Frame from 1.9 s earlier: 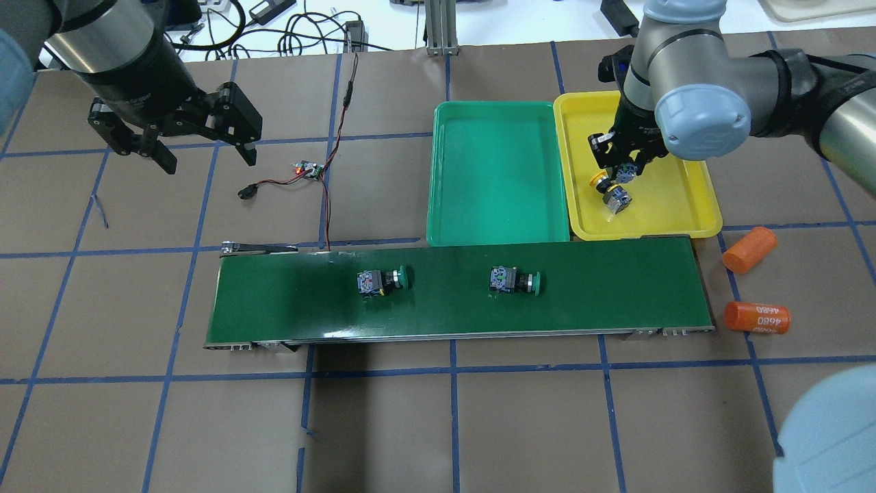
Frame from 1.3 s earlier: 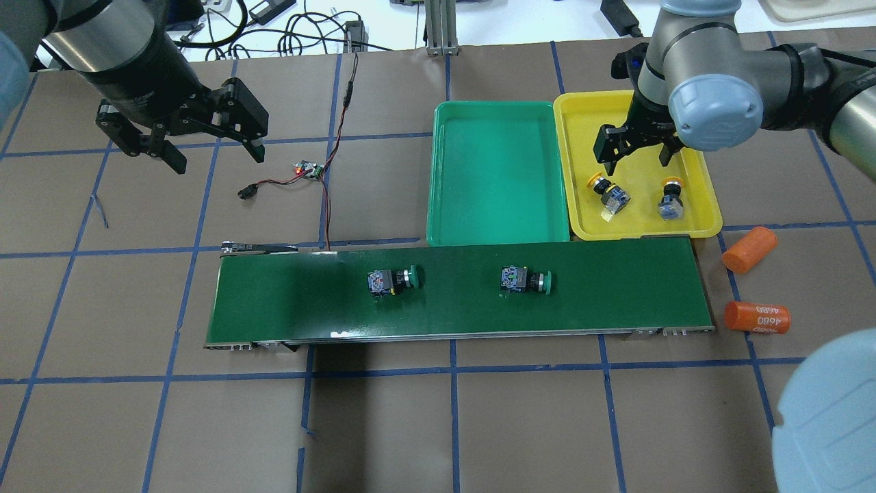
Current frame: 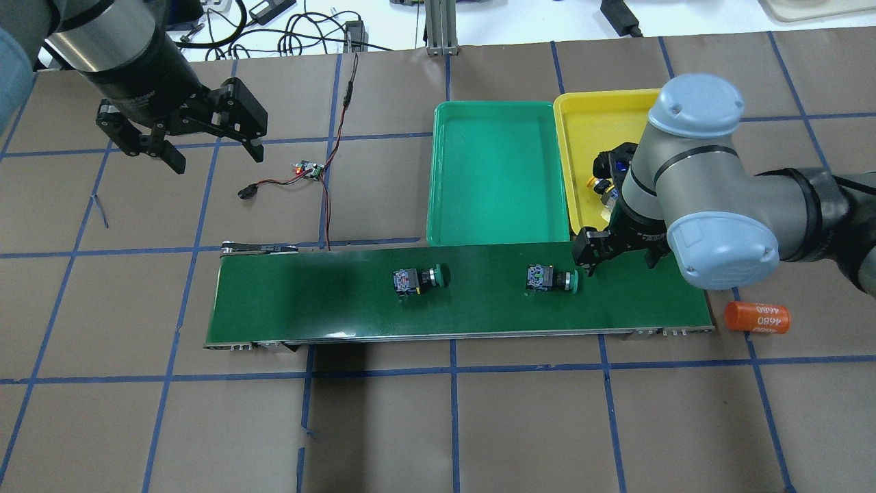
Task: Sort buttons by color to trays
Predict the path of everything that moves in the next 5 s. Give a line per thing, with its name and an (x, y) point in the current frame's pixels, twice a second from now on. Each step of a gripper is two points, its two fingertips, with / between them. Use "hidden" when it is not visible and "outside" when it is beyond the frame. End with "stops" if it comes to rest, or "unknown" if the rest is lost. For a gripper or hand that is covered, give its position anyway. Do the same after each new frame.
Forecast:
green push button: (552, 279) (563, 279) (574, 278) (583, 277) (588, 271) (582, 251) (566, 220) (527, 185) (521, 193) stops
green push button: (419, 279) (429, 279) (439, 279) (449, 278) (460, 278) (470, 277) (481, 277) (491, 277) (502, 276) (513, 275) (524, 275)
robot's right gripper: (590, 271)/(646, 264) (595, 287)/(644, 264) (610, 308)/(629, 264) (612, 308)/(615, 260) (602, 307)/(603, 264) (599, 291)/(600, 270) (572, 221)/(573, 200) (537, 180)/(538, 159) (541, 195)/(543, 150) (578, 224)/(576, 175) (614, 285)/(601, 236)

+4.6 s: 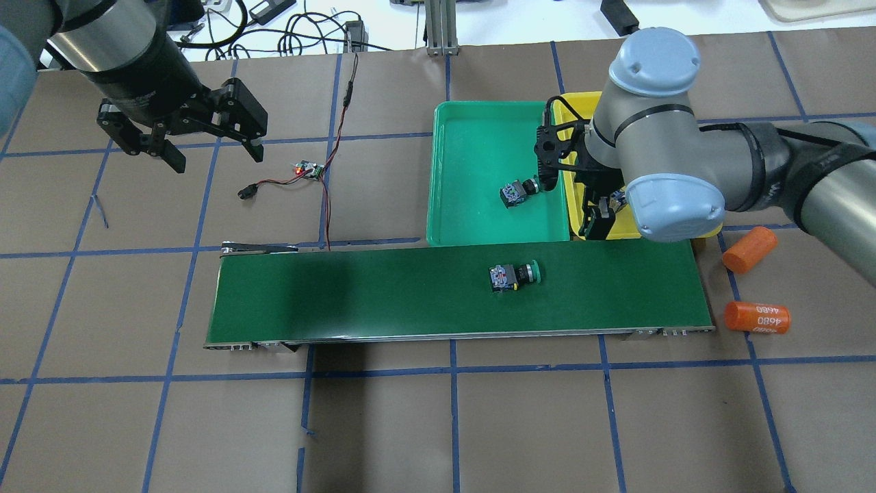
green push button: (515, 275) (525, 275) (537, 275) (548, 275) (558, 274) (567, 275) (572, 271) (532, 208) (498, 173) (470, 210) (460, 215)
robot's right gripper: (584, 233)/(580, 184) (615, 290)/(603, 241) (616, 298)/(605, 248) (615, 299)/(605, 250) (600, 303)/(591, 253) (588, 299)/(579, 251) (583, 281)/(579, 260) (547, 213)/(544, 196) (514, 168)/(512, 151) (516, 168)/(511, 128) (539, 155)/(530, 101)

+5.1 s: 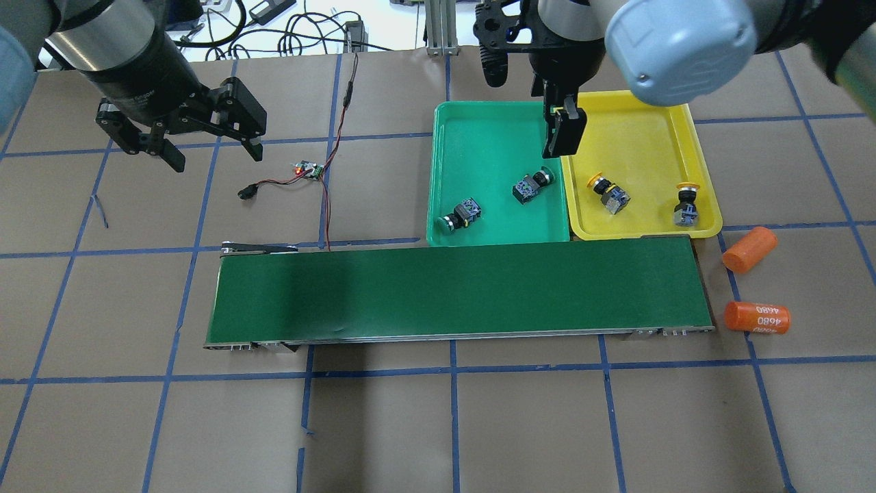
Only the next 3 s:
robot's right gripper: (552, 157)/(542, 99) (600, 186)/(584, 113) (593, 202)/(580, 132) (574, 195)/(598, 133) (584, 171)/(646, 130) (596, 152)/(674, 134) (601, 148)/(682, 136)

